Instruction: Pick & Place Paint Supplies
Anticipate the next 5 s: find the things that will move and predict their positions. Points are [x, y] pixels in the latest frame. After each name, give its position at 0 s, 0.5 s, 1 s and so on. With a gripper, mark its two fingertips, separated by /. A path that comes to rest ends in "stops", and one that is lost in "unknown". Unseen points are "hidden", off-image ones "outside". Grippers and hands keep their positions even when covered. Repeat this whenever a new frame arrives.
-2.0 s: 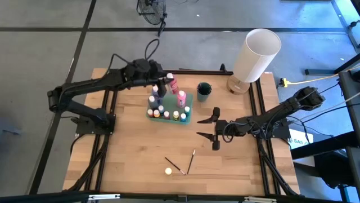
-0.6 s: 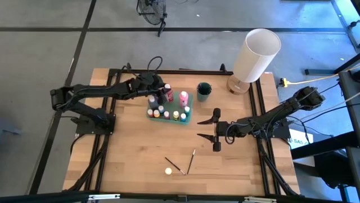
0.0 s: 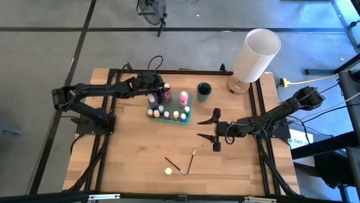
robot's left gripper: [168, 85]/[170, 88] [167, 85]/[170, 90] [169, 83]/[172, 89] [170, 80]/[172, 87] [161, 106]/[161, 114] [156, 120]/[155, 128] [156, 121]/[155, 129] [155, 121]/[155, 128] [156, 120]/[155, 128] [157, 113]/[158, 120] [164, 113]/[166, 120]
robot's right gripper: [197, 134]/[197, 124] [197, 134]/[197, 124] [197, 134]/[197, 124] [197, 134]/[197, 124] [199, 150]/[196, 140] [201, 143]/[200, 134] [201, 147]/[199, 138] [200, 145]/[197, 140] [196, 147]/[192, 142] [201, 151]/[197, 147] [200, 150]/[196, 146]

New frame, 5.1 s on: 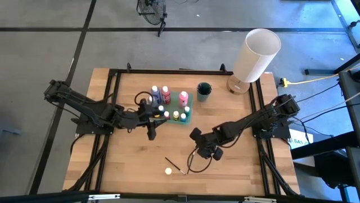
black paintbrush: [191, 161] [191, 161] [191, 161] [191, 161] [191, 161] [191, 161] [191, 161] [191, 160] [191, 156] [195, 150] [199, 140]
robot's left gripper: [164, 113]/[167, 120] [165, 114]/[167, 121] [165, 115]/[167, 122] [165, 118]/[166, 125] [165, 118]/[166, 125] [163, 122]/[165, 130] [163, 122]/[164, 130] [163, 122]/[164, 130] [163, 124]/[164, 131] stops
robot's right gripper: [200, 151]/[196, 147] [198, 150]/[194, 147] [196, 151]/[191, 147] [197, 151]/[193, 148] [197, 151]/[193, 148] [197, 150]/[194, 148] [198, 150]/[195, 148] [197, 149]/[195, 147] [197, 148]/[196, 148] [203, 144]/[203, 144] [212, 134]/[212, 134]

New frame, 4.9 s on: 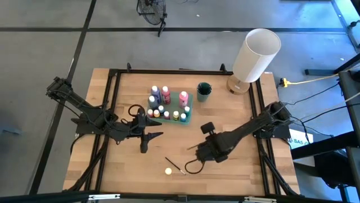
black paintbrush: [198, 145] [201, 120] [202, 101] [214, 84] [212, 86] [210, 87] [208, 89] hidden hidden hidden hidden
robot's right gripper: [210, 140]/[210, 140] [211, 118]/[211, 118] [212, 97]/[212, 97] [224, 81]/[224, 81] [229, 73]/[229, 73] [222, 74]/[222, 74] [218, 76]/[218, 76] [214, 79]/[214, 79] [212, 81]/[212, 81] stops

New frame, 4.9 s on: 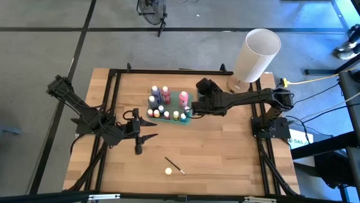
robot's left gripper: [157, 126]/[158, 134] [157, 130]/[157, 139] [158, 135]/[158, 143] [166, 136]/[167, 145] [166, 164]/[163, 172] [166, 163]/[164, 172] [165, 160]/[163, 172] [167, 163]/[165, 175] [168, 161]/[166, 173] stops
robot's right gripper: [213, 82]/[210, 80] [209, 87]/[206, 86] [206, 120]/[207, 118] [215, 157]/[216, 151] [214, 161]/[215, 155] [213, 161]/[214, 156] [213, 160]/[214, 155] stops

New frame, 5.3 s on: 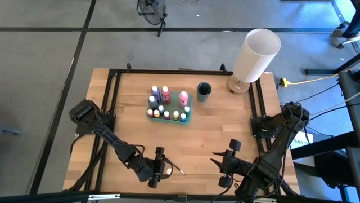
small cream-capped paint bottle: [169, 171] [169, 170] [170, 169] [171, 140] [169, 117] [168, 107] [170, 107] [173, 106] stops
robot's left gripper: [172, 163]/[170, 174] [171, 166]/[170, 172] [173, 166]/[172, 172] [173, 130]/[175, 136] [170, 114]/[174, 119] [165, 102]/[169, 106] [172, 103]/[175, 107] [171, 102]/[175, 105] stops

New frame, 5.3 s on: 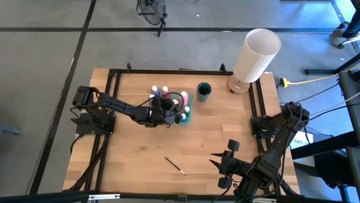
small cream-capped paint bottle: [174, 105] [173, 105] [172, 105] [171, 106] [169, 108] [170, 110] stops
robot's left gripper: [174, 101]/[178, 104] [173, 101]/[177, 104] [172, 101]/[175, 104] [170, 102]/[174, 106] [169, 104]/[173, 107] [169, 105]/[173, 108] [170, 106]/[174, 109] [169, 107]/[174, 110] stops

